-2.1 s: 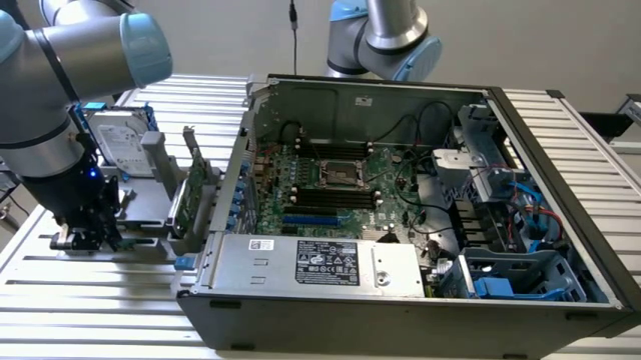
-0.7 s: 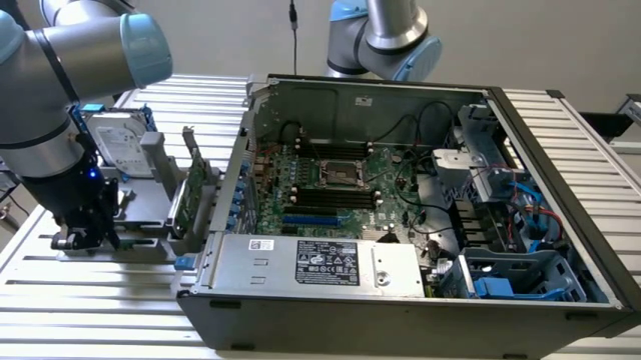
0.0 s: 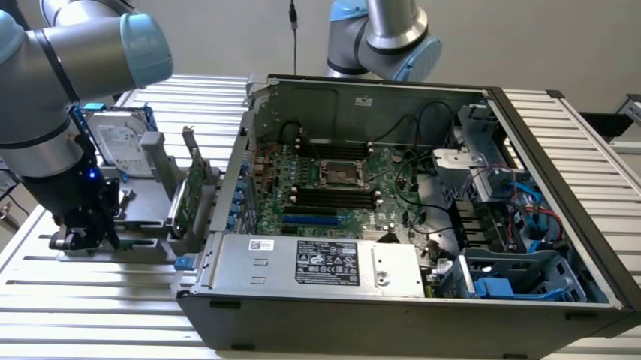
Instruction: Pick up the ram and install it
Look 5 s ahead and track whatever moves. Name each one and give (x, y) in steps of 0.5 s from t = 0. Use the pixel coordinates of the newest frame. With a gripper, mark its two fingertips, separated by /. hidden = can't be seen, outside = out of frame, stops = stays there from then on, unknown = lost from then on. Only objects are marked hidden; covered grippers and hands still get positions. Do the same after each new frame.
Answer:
green RAM stick: (112, 243) (112, 243) (112, 242) (110, 241) (108, 239) (107, 237) (105, 234) (103, 231) (100, 225) (97, 220) (94, 214)
gripper: (111, 246)/(109, 248) (111, 246)/(109, 248) (111, 245)/(109, 247) (110, 243)/(108, 245) (109, 241)/(108, 243) (109, 238)/(107, 240) (108, 235)/(107, 238) (107, 232)/(106, 234) (106, 228)/(104, 230) (102, 222)/(101, 224) (98, 215)/(97, 217)

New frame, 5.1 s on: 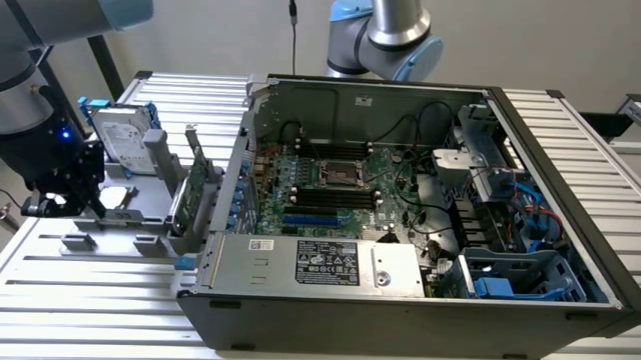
green RAM stick: (93, 213) (99, 204) (105, 194) (111, 185) (119, 176) (127, 166) (135, 157) (151, 150) (166, 144) (182, 137) (197, 130)
gripper: (97, 213)/(96, 216) (95, 205)/(94, 207) (102, 196)/(100, 198) (110, 187)/(108, 189) (118, 178)/(117, 180) (127, 168)/(125, 170) (136, 158)/(135, 160) (147, 148)/(146, 150) (163, 139)/(162, 142) (181, 133)/(180, 135) (201, 130)/(200, 132)

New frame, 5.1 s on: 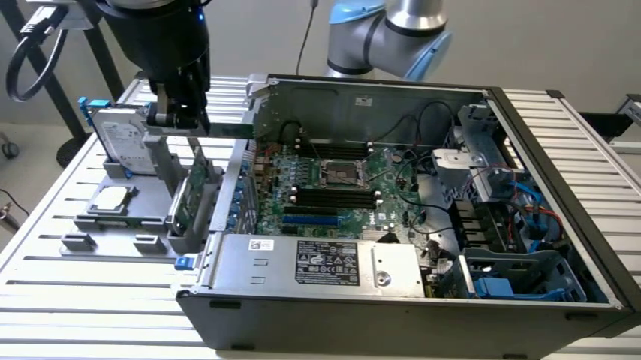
green RAM stick: (200, 129) (219, 129) (239, 128) (258, 128) (276, 128) (292, 128) (302, 124) (309, 122) (314, 121) (320, 120) (325, 120)
gripper: (205, 129)/(204, 132) (223, 128)/(223, 130) (242, 128)/(241, 130) (260, 128)/(260, 131) (278, 130)/(278, 132) (295, 130)/(294, 132) (305, 125)/(304, 127) (310, 122)/(310, 124) (314, 119)/(314, 121) (318, 117)/(318, 119) (322, 119)/(322, 120)

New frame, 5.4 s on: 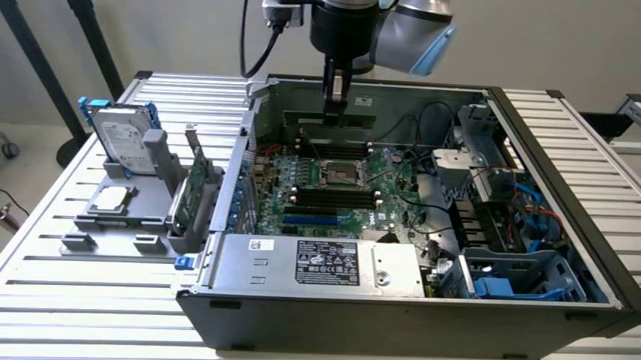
green RAM stick: (330, 119) (335, 125) (338, 130) (340, 134) (340, 135) (341, 136) (341, 138) (342, 139) (341, 143) (340, 147) (340, 152)
gripper: (330, 122)/(330, 123) (337, 127)/(337, 128) (339, 132)/(339, 134) (341, 136)/(341, 138) (342, 140)/(342, 142) (342, 142)/(342, 144) (342, 142)/(342, 144) (342, 142)/(342, 144) (342, 145)/(342, 146) (342, 150)/(341, 151) (341, 155)/(341, 157)

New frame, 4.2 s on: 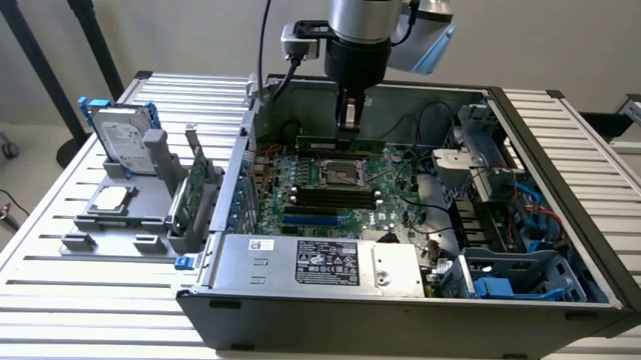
green RAM stick: (340, 144) (340, 149) (340, 154) (340, 159) (339, 164) (339, 169) (338, 174) (338, 178) (338, 182) stops
gripper: (342, 147)/(342, 148) (341, 152)/(341, 154) (341, 157)/(341, 159) (341, 163)/(340, 164) (340, 167)/(340, 169) (340, 172)/(339, 174) (339, 177)/(339, 178) (339, 181)/(338, 182) (338, 184)/(338, 185) stops

